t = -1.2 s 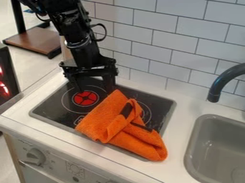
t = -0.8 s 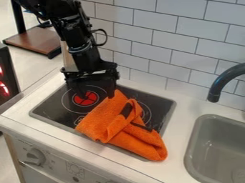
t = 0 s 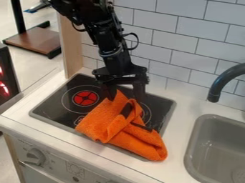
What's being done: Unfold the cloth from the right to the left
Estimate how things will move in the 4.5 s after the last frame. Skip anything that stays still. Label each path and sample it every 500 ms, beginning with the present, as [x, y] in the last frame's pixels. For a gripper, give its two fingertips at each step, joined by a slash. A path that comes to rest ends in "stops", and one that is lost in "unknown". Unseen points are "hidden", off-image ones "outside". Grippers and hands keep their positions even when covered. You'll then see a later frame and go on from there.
orange cloth: [121, 126] [121, 126] [122, 127] [121, 127] [111, 121] [104, 119] [100, 121] [97, 122] [95, 121] [95, 120]
black robot gripper: [111, 100]/[140, 101] [121, 109]/[143, 112] [133, 118]/[146, 121] [130, 110]/[137, 112] [97, 87]/[103, 88] [71, 82]/[76, 82] [57, 92]/[62, 93] [50, 97]/[58, 98] [44, 91]/[58, 94] [36, 78]/[60, 84]

